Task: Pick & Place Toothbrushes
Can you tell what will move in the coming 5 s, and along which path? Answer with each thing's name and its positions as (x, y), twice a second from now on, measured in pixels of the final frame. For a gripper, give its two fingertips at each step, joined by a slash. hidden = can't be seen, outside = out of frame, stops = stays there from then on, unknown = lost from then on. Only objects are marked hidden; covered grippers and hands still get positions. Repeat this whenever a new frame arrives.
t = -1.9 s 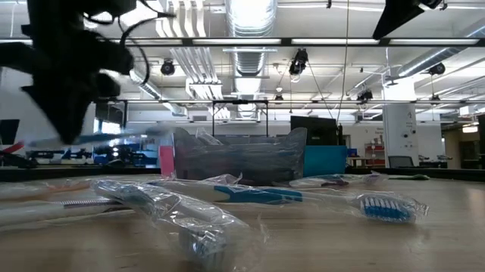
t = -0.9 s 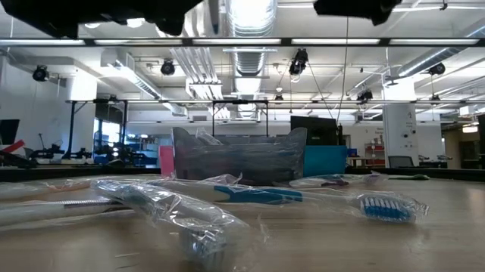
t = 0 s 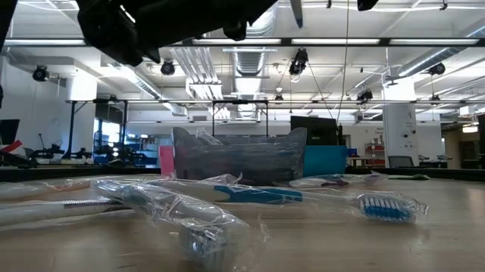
wrapped blue and white toothbrush: (296, 11) (318, 12) (313, 10) (305, 3) hidden hidden hidden hidden (292, 34) (283, 56) (275, 86)
robot's left gripper: outside outside outside outside outside outside outside outside outside (228, 30)/(225, 29) (215, 62)/(208, 62)
robot's right gripper: outside outside outside outside outside outside outside outside (311, 42)/(311, 43) (320, 87)/(320, 87) (316, 103)/(315, 103)

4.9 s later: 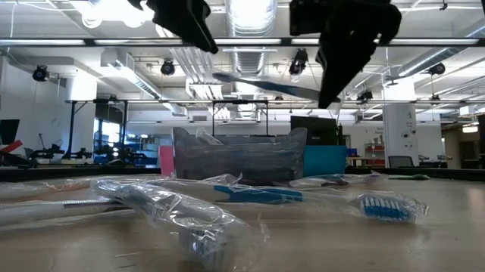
wrapped blue and white toothbrush: (277, 88) (270, 81) (263, 75) (259, 77) (253, 85) (246, 107) (242, 131) (240, 144) (239, 150) stops
robot's left gripper: (216, 52)/(209, 51) (222, 77)/(214, 78) (226, 80)/(221, 82) (224, 81)/(223, 81) (215, 92)/(214, 92) (219, 110)/(218, 110) (213, 134)/(213, 134) (212, 143)/(210, 144) (212, 134)/(203, 139) (203, 126)/(197, 130) (201, 130)/(197, 131)
robot's right gripper: (324, 107)/(324, 107) (309, 96)/(309, 96) (303, 93)/(303, 93) (303, 92)/(302, 93) (339, 76)/(337, 80) (345, 21)/(346, 31) (352, 12)/(353, 24) (354, 20)/(355, 30) stops

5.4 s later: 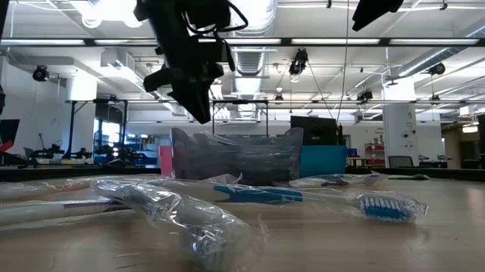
wrapped orange and white toothbrush: (77, 186) (77, 186) (77, 186) (77, 186) (77, 186) (77, 186) (77, 186) (77, 186) (78, 186) (91, 179) (139, 143)
robot's left gripper: (207, 121)/(204, 122) (208, 138)/(207, 138) (211, 142)/(210, 143) (211, 75)/(210, 76) (172, 33)/(171, 33) (120, 36)/(119, 35) (65, 61)/(61, 60) (82, 133)/(59, 132) (78, 178)/(60, 180) (89, 188)/(80, 190) (130, 158)/(129, 158)
robot's right gripper: (355, 22)/(355, 31) (355, 22)/(355, 31) (355, 22)/(355, 31) (355, 23)/(355, 31) (345, 15)/(345, 24) stops

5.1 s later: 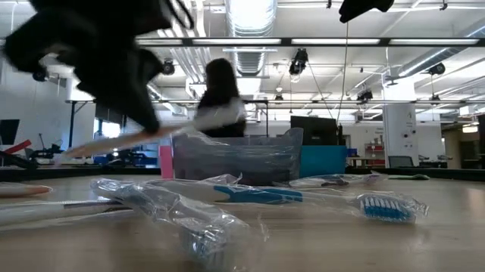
wrapped orange and white toothbrush: (152, 134) (203, 34) (219, 17) (261, 13) (286, 12) (296, 12) (297, 13) (296, 17) (290, 36) (293, 56) (286, 106)
robot's left gripper: (156, 130)/(156, 130) (213, 15)/(213, 15) outside outside outside outside outside (274, 5)/(277, 1) (224, 32)/(224, 27) (214, 38)/(215, 35) (212, 46)/(212, 43)
robot's right gripper: (342, 15)/(342, 22) (332, 42)/(331, 45) (297, 12)/(297, 19) outside/(295, 3) outside/(294, 2) outside outside outside (288, 47)/(288, 47) (294, 56)/(295, 57) (288, 107)/(288, 107)

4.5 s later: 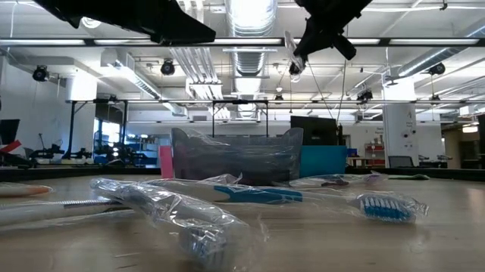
wrapped orange and white toothbrush: (293, 53) (286, 103) hidden hidden hidden hidden hidden hidden hidden hidden hidden
robot's left gripper: (214, 38)/(215, 36) (212, 46)/(212, 43) (212, 47)/(212, 45) (211, 48)/(212, 45) (211, 48)/(212, 45) (211, 48)/(212, 45) (210, 51)/(211, 48) (194, 57)/(180, 49) (163, 31)/(129, 19) (144, 72)/(107, 63) (123, 146)/(68, 149)
robot's right gripper: (295, 55)/(296, 56) (288, 104)/(289, 104) (287, 142)/(287, 143) (291, 151)/(291, 151) (294, 156)/(298, 157) (285, 149)/(296, 153) (269, 106)/(280, 114) (271, 38)/(275, 44) outside (320, 2)/(320, 2) (332, 33)/(332, 33)

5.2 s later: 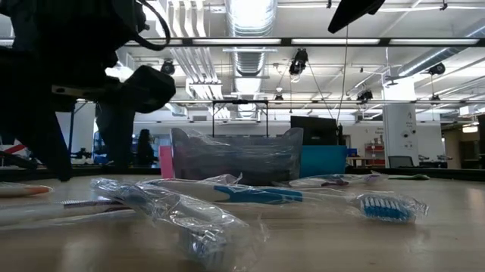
wrapped teal and white toothbrush: (176, 215) (180, 198) (202, 191) (201, 105) (200, 18) hidden hidden hidden hidden hidden hidden
robot's left gripper: (125, 167)/(69, 175) (122, 196)/(72, 208) (109, 199)/(97, 203) (116, 122)/(108, 122) (184, 43)/(182, 42) outside outside outside outside outside outside
robot's right gripper: (332, 31)/(332, 31) (332, 32)/(332, 32) (332, 31)/(332, 32) (333, 32)/(333, 32) (328, 48)/(328, 48) outside outside outside outside outside outside

